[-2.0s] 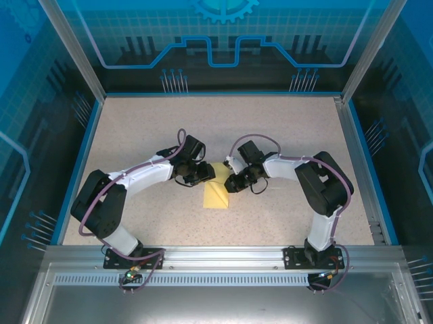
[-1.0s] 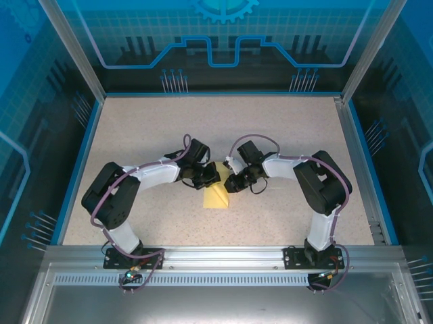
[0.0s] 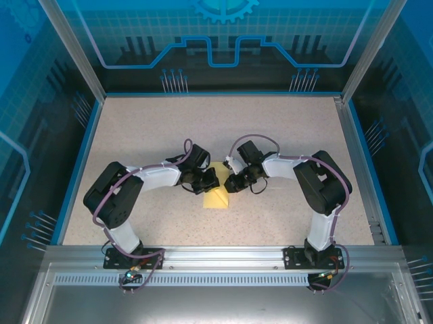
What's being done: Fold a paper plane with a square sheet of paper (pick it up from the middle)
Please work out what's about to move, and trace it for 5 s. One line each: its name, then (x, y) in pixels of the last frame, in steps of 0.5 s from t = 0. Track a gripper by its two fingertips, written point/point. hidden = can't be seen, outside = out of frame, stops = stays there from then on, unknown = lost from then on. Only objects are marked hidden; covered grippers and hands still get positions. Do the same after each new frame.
robot's right gripper: (226, 190)/(228, 189) (226, 190)/(228, 189) (226, 190)/(228, 189) (227, 189)/(228, 189) (227, 189)/(228, 189) (227, 185)/(231, 183) (223, 194)/(224, 194) (220, 201)/(221, 201) (223, 202)/(224, 202) (225, 203)/(227, 203) (226, 204)/(228, 204)

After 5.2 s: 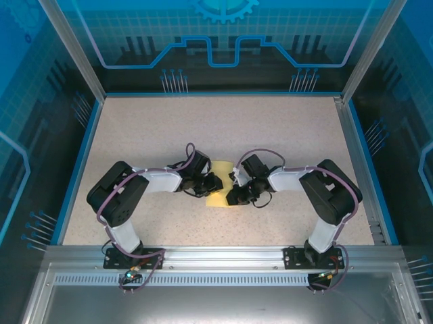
robot's left gripper: (218, 190)/(221, 189) (218, 190)/(221, 189) (218, 190)/(221, 189) (218, 190)/(223, 187) (223, 187)/(223, 187) (224, 193)/(224, 193) (224, 192)/(225, 192) (225, 192)/(225, 192) (225, 191)/(225, 191) (219, 183)/(219, 183) (216, 181)/(216, 181)

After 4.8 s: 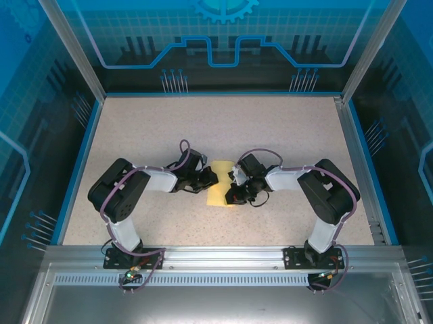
robot's left gripper: (217, 182)/(217, 181) (215, 181)/(216, 180) (210, 176)/(210, 176) (217, 176)/(217, 176) (218, 186)/(219, 186) stops
robot's right gripper: (227, 204)/(227, 204) (227, 204)/(227, 204) (227, 204)/(227, 204) (227, 204)/(227, 204) (228, 204)/(228, 204) (227, 201)/(228, 201) (219, 193)/(220, 193) (219, 195)/(220, 195) (220, 196)/(221, 196) (227, 202)/(228, 203) (235, 207)/(237, 207)

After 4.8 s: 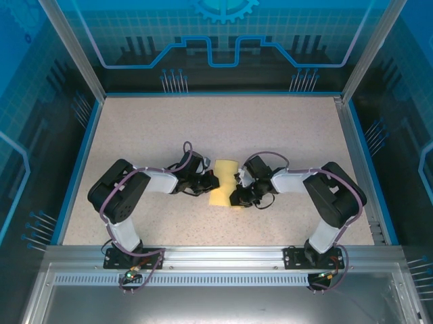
folded yellow paper: (224, 183) (224, 183) (224, 182) (224, 182) (224, 182) (224, 182) (242, 177) (259, 172) (253, 177) (235, 183) (235, 183)
robot's left gripper: (218, 186)/(218, 186) (218, 186)/(219, 185) (218, 181)/(220, 180) (216, 185)/(218, 184) (217, 185)/(218, 184) (217, 185)/(218, 184) (212, 174)/(216, 172) (185, 167)/(193, 163) (167, 171)/(175, 166) (163, 172)/(173, 167) (216, 172)/(221, 170)
robot's right gripper: (231, 205)/(232, 206) (236, 198)/(243, 199) (230, 189)/(239, 191) (230, 189)/(238, 190) (228, 185)/(234, 187) (228, 188)/(233, 190) (233, 186)/(233, 186) (264, 165)/(264, 165) (250, 183)/(252, 182) (214, 193)/(225, 189) (239, 178)/(244, 179)

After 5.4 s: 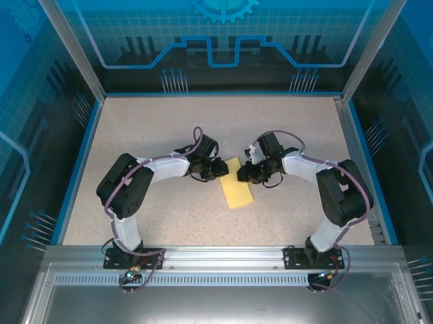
robot's right gripper: (237, 180)/(240, 180) (222, 193)/(224, 193) (224, 199)/(226, 200) (228, 211)/(232, 211) (244, 183)/(251, 185) (251, 179)/(261, 181) (244, 166)/(254, 168) (241, 174)/(247, 176) (244, 179)/(246, 180) (243, 190)/(244, 191) (235, 191)/(240, 195)

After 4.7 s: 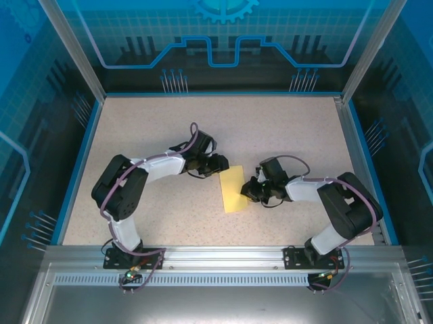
robot's left gripper: (219, 171)/(227, 168) (218, 172)/(226, 169) (217, 183)/(226, 183) (219, 202)/(232, 212) (219, 202)/(231, 215) (225, 199)/(236, 212) (229, 199)/(235, 206) (230, 201)/(231, 201) (227, 199)/(227, 199) (227, 199)/(227, 199) (224, 195)/(224, 196)
robot's right gripper: (241, 193)/(242, 194) (234, 189)/(241, 193) (235, 182)/(238, 183) (235, 183)/(237, 183) (235, 183)/(237, 184) (235, 183)/(237, 184) (236, 185)/(238, 186) (236, 185)/(238, 186) (240, 181)/(245, 184) (233, 173)/(235, 173) (232, 180)/(234, 180)

